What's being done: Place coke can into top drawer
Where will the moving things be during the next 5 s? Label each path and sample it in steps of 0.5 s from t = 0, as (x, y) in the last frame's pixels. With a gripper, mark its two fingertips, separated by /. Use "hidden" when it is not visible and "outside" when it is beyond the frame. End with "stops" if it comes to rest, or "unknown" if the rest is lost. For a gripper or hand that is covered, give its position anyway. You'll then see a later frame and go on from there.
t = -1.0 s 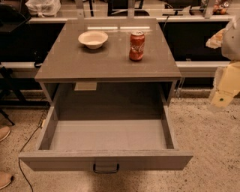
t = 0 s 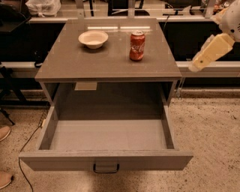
red coke can: (137, 46) (137, 46) (137, 46) (137, 46) (137, 46) (137, 46) (139, 46) (141, 47) (162, 49) (161, 52) (159, 70)
yellow-fingered robot gripper: (192, 69)/(191, 64) (174, 41)/(173, 37) (161, 35)/(160, 32) (150, 41)/(150, 37) (134, 42)/(135, 38) (126, 41)/(128, 37) (128, 42)/(130, 37) (131, 42)/(133, 37) (153, 45)/(155, 40) (151, 48)/(153, 43) (150, 69)/(152, 61)

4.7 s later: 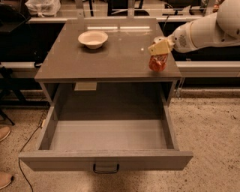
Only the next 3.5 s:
red coke can: (159, 54) (159, 78) (157, 89) (150, 98) (133, 120) (130, 123) (126, 127) (124, 129)
yellow-fingered robot gripper: (150, 51)/(151, 45) (150, 78)/(152, 69) (149, 89)/(150, 80) (141, 99)/(142, 90) (123, 123)/(124, 112) (119, 126)/(120, 116) (115, 130)/(116, 120) (113, 133)/(113, 123)

